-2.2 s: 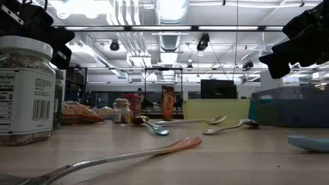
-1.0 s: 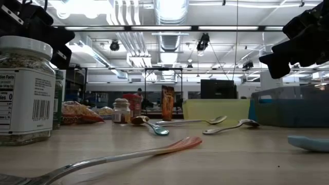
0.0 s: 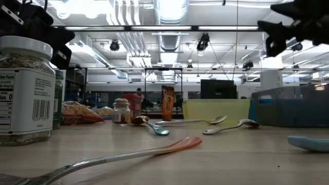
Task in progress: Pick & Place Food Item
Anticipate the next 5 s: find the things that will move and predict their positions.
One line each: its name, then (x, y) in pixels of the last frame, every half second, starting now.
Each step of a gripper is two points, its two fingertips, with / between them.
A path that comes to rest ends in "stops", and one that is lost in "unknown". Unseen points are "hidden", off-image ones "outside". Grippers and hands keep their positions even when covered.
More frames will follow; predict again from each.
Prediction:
robot's right gripper: (269, 8)/(257, 22) (251, 12)/(248, 22) (269, 31)/(265, 39) (294, 22)/(285, 34) outside outside outside outside outside outside outside

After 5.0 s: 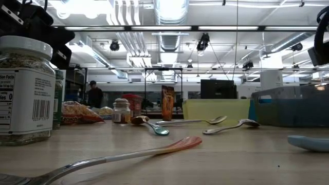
yellow snack bag: hidden hidden (324, 42) (318, 44) (298, 38) (276, 31) (268, 36) (267, 47) (258, 56) (256, 73) (253, 89)
robot's right gripper: outside outside (322, 43)/(321, 43) (316, 43)/(315, 43) (282, 32)/(282, 32) (258, 15)/(259, 15) (265, 27)/(266, 27) (259, 35)/(260, 35) (251, 47)/(252, 47) (254, 75)/(255, 75) (248, 86)/(248, 85)

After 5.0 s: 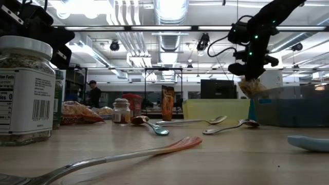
yellow snack bag: (253, 89) hidden hidden (251, 100) (252, 102) hidden hidden hidden hidden hidden hidden
robot's right gripper: (248, 86)/(248, 85) (251, 102)/(252, 102) (250, 101)/(251, 101) (249, 94)/(249, 94) (250, 98)/(251, 98) (247, 98)/(254, 97) (239, 81)/(247, 82) (227, 53)/(233, 56) (230, 41)/(234, 47) (241, 41)/(243, 47) (242, 34)/(244, 40)

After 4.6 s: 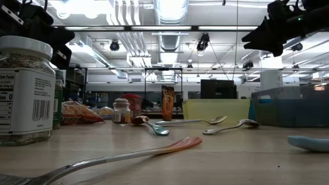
robot's left gripper: (74, 36)/(74, 36) (74, 36)/(74, 36) (74, 36)/(74, 36) (74, 36)/(74, 36) (74, 36)/(74, 36) (75, 62)/(75, 62) (56, 70)/(56, 70) (52, 76)/(52, 76) (51, 78)/(53, 76) (49, 91)/(49, 93) (51, 100)/(48, 104)
robot's right gripper: (242, 41)/(243, 47) (242, 32)/(244, 39) stops

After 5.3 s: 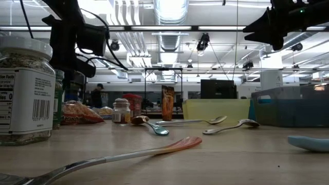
red ramen packet: (77, 114) (80, 114) (83, 114) (85, 114) (85, 114) (85, 114) (89, 110) (109, 76) (133, 56) (158, 49) (196, 53)
robot's left gripper: (57, 102)/(56, 106) (61, 105)/(66, 106) (58, 105)/(55, 106) (60, 110)/(59, 112) (56, 118)/(55, 120) (57, 119)/(57, 119) (66, 105)/(66, 105) (100, 63)/(100, 63) (129, 42)/(129, 42) (156, 33)/(156, 33) (194, 38)/(194, 38)

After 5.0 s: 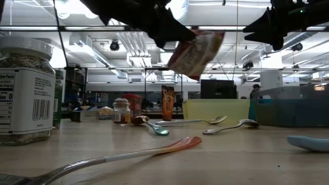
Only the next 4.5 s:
red ramen packet: (196, 53) (224, 83) (231, 101) (232, 105) (233, 108) (234, 110) stops
robot's left gripper: (194, 38)/(194, 38) (223, 66)/(223, 66) (230, 88)/(230, 88) (228, 85)/(232, 82) (218, 53)/(222, 46) (164, 14)/(160, 4) (112, 18)/(101, 9) (102, 16)/(90, 7) stops

